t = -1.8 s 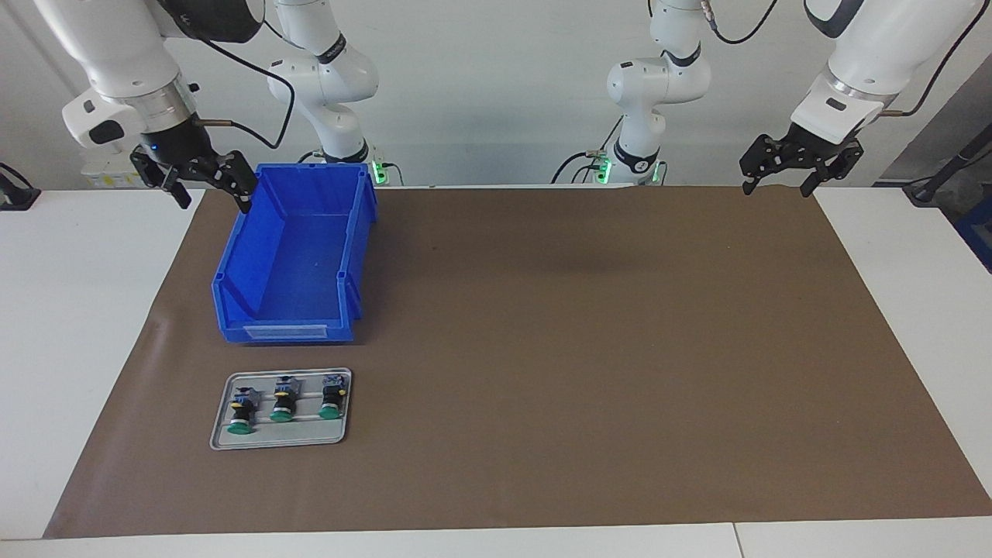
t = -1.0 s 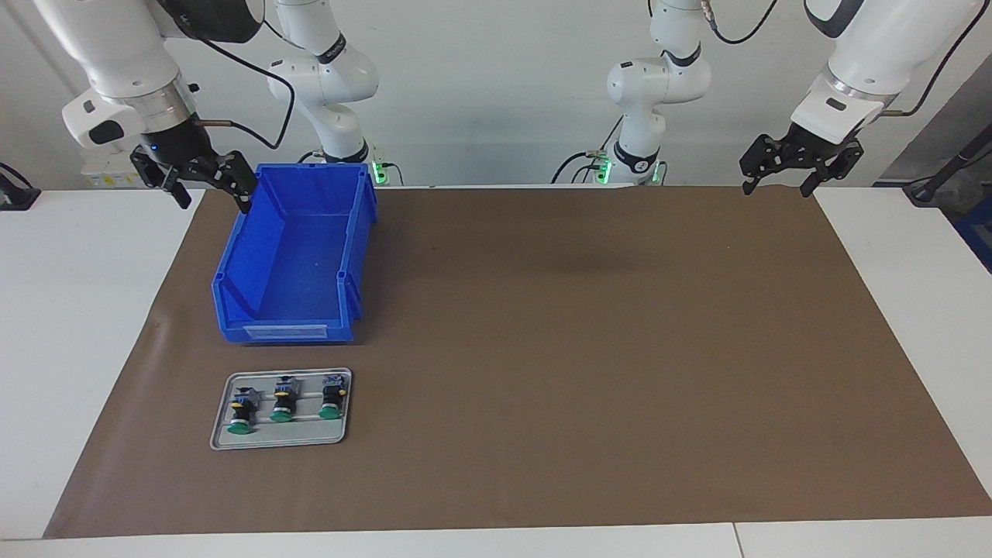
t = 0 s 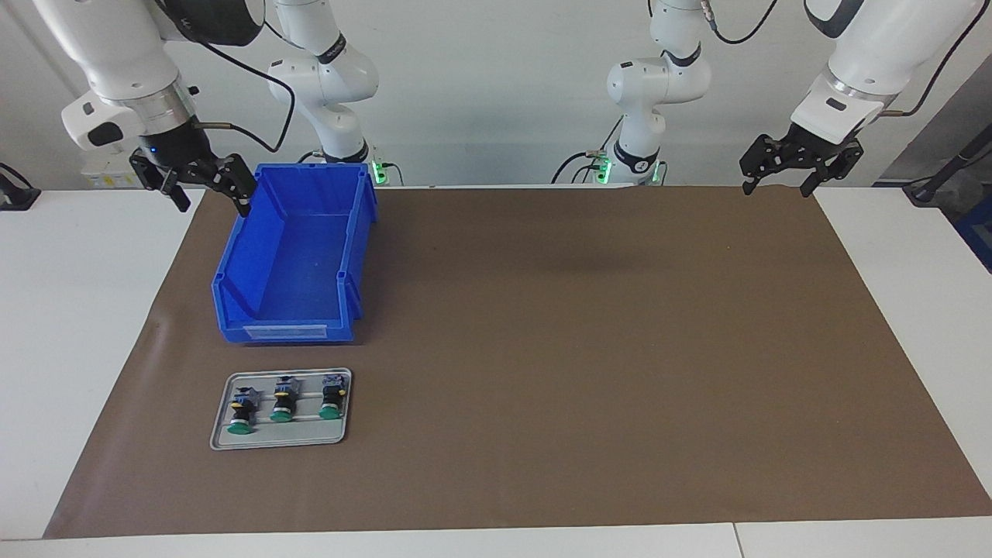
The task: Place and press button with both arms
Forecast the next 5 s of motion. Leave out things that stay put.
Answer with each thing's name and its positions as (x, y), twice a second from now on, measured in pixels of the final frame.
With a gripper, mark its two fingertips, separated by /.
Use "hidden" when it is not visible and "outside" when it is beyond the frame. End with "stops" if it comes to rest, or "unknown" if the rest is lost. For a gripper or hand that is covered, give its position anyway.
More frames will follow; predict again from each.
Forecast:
green-capped push button: (285, 398) (285, 398) (285, 398) (285, 398) (284, 398) (291, 388) (302, 373) (368, 359) (468, 330) (499, 322) (516, 318)
robot's right gripper: (187, 208)/(244, 212) (201, 284)/(257, 288) (236, 377)/(287, 379) (259, 401)/(307, 398) (264, 400)/(307, 397) (275, 404)/(291, 403) (292, 371)/(307, 377) (384, 349)/(392, 361) (467, 326)/(472, 339) (527, 313)/(531, 325) (525, 317)/(528, 328)

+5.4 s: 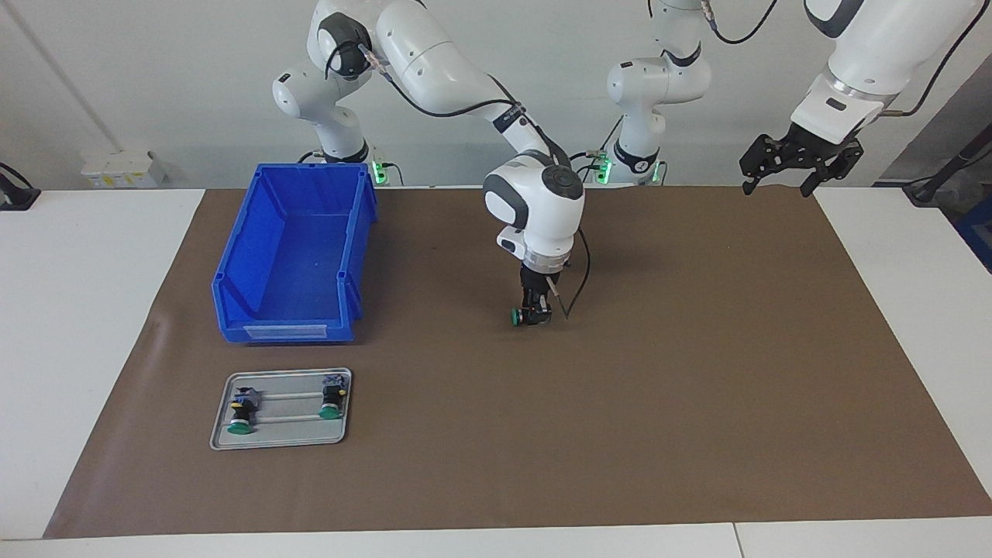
green-capped push button: (530, 315) (530, 315) (530, 315) (530, 315) (530, 315) (530, 315) (530, 315) (530, 315) (531, 315) (544, 310) (573, 298)
robot's left gripper: (751, 189)/(806, 190) (749, 188)/(804, 189) (702, 196)/(759, 208) (629, 214)/(676, 241) (557, 249)/(588, 282) (526, 279)/(548, 313) (507, 300)/(526, 333) (505, 303)/(519, 331) (511, 312)/(518, 328) (515, 313)/(522, 327) (552, 292)/(560, 307)
robot's right gripper: (525, 307)/(531, 326) (503, 289)/(518, 322) (415, 301)/(442, 331) (281, 279)/(320, 303) (196, 219)/(250, 230) (214, 219)/(268, 226) (204, 201)/(259, 208) (201, 190)/(256, 196) stops

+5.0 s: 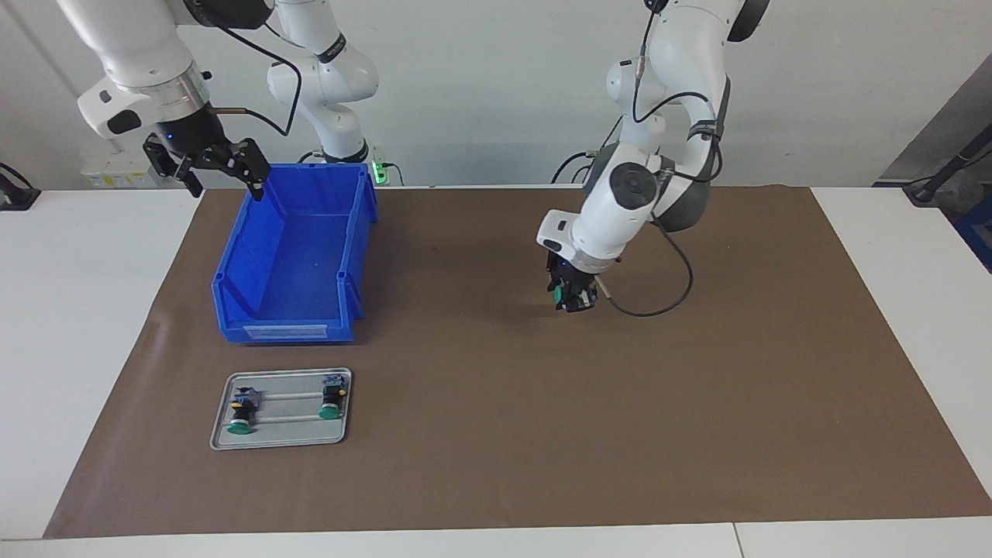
green-capped push button: (573, 298) (611, 298) (606, 306) (601, 314) stops
robot's left gripper: (554, 291)/(562, 307) (595, 290)/(604, 306) (602, 290)/(611, 306) (594, 309)/(605, 324) (587, 315)/(598, 330) (583, 308)/(594, 323) (589, 297)/(600, 312) (591, 298)/(603, 313) (588, 291)/(607, 315) (589, 290)/(609, 316) (606, 289)/(626, 317)

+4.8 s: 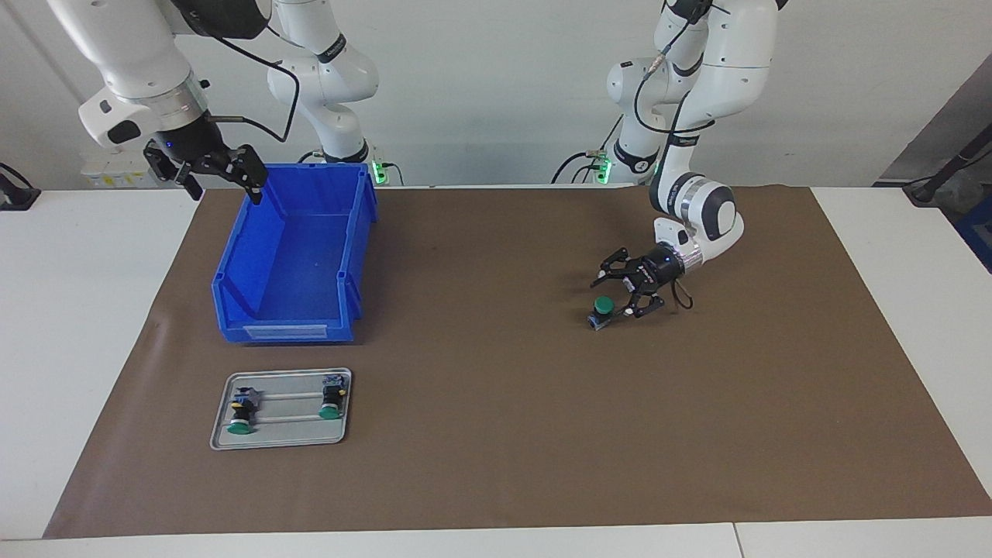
robot's left gripper: (597, 288)/(617, 316) (619, 290)/(638, 319) (654, 295)/(672, 325) (676, 284)/(697, 315) (688, 266)/(721, 299) (672, 269)/(713, 288) (637, 277)/(651, 279) (620, 296)/(621, 296) (611, 304)/(611, 304) stops

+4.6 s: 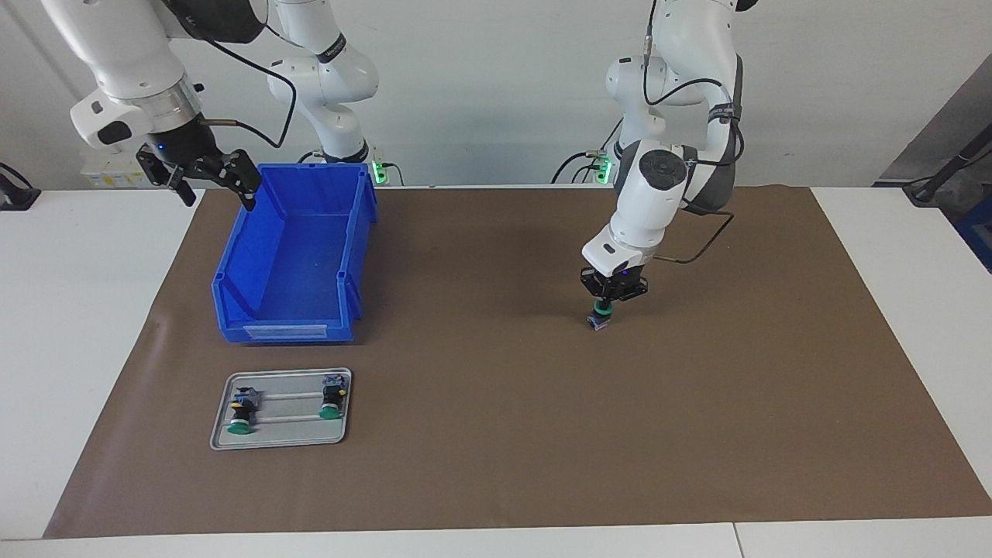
robot's left gripper: (604, 306)/(604, 306) (605, 303)/(607, 303) (615, 286)/(655, 290) (676, 273)/(726, 279) (732, 227)/(788, 233) (756, 198)/(814, 204) stops
robot's right gripper: (194, 202)/(250, 207) (194, 202)/(250, 207) (195, 203)/(251, 207) (262, 229)/(319, 229) (406, 266)/(458, 266) (517, 279)/(566, 275) (570, 296)/(614, 287) (583, 310)/(623, 298) (587, 316)/(624, 302) (584, 321)/(619, 308) (589, 324)/(618, 313)

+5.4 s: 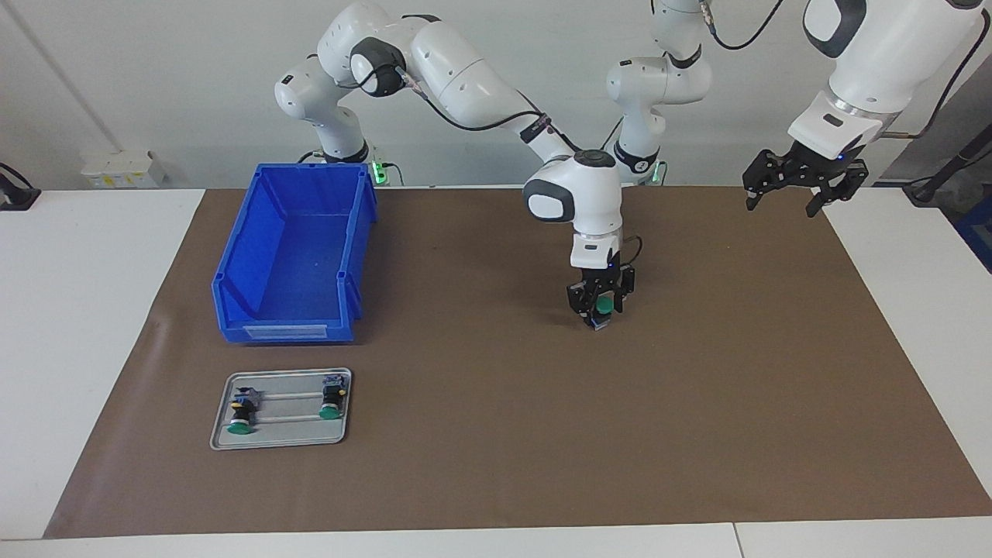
green-capped push button: (600, 313) (601, 313) (600, 316) (483, 315) (376, 303) (302, 288) (293, 287) (287, 287) (287, 296) stops
robot's right gripper: (589, 325)/(617, 313) (593, 325)/(609, 319) (589, 329)/(608, 324) (493, 338)/(518, 334) (358, 307)/(384, 305) (283, 301)/(307, 299) (280, 298)/(302, 296) (280, 297)/(301, 296) (282, 306)/(302, 305) (284, 308)/(304, 307) (274, 305)/(315, 302)

